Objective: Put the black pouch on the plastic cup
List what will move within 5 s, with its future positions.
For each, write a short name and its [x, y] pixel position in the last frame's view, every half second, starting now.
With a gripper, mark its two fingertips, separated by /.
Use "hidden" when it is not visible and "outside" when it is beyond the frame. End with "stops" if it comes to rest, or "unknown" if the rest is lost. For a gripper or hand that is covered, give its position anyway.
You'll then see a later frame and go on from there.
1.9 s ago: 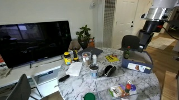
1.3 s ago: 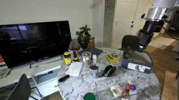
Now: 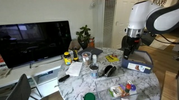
black pouch: [110, 71] [110, 71] [110, 71] [110, 71] [110, 71] [110, 71] [110, 71] [109, 71] [108, 70] [107, 65] [105, 56]
gripper: [131, 54]/[127, 59] [127, 58]/[121, 63] [125, 58]/[118, 62] [124, 58]/[115, 61] [123, 59]/[114, 60] [122, 60]/[113, 60] [119, 63]/[110, 62] [119, 66]/[110, 65] [115, 71]/[111, 70] [112, 68]/[110, 68] [109, 58]/[108, 58]

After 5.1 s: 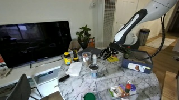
black pouch: [105, 54] [101, 50] [95, 48] [90, 52] [89, 52] [88, 50] [87, 50] [86, 50] [85, 51] [85, 51] [89, 51]
gripper: [110, 57]/[109, 56] [105, 53]/[104, 53] [99, 52]/[98, 51] [94, 55]/[93, 55] [93, 55]/[92, 54] [92, 52]/[91, 52] [91, 52]/[90, 52] [90, 54]/[89, 53] [89, 53]/[88, 53] [89, 54]/[88, 53] [93, 55]/[89, 53]

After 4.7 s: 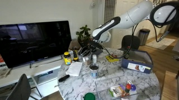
gripper: [90, 54]/[88, 53] [94, 54]/[89, 52] [92, 53]/[87, 51] [90, 52]/[89, 51] [92, 53]/[91, 53] [91, 55]/[91, 55] [91, 54]/[91, 54] [92, 55]/[92, 55] [92, 55]/[90, 55] [93, 55]/[88, 53] [93, 53]/[86, 50]

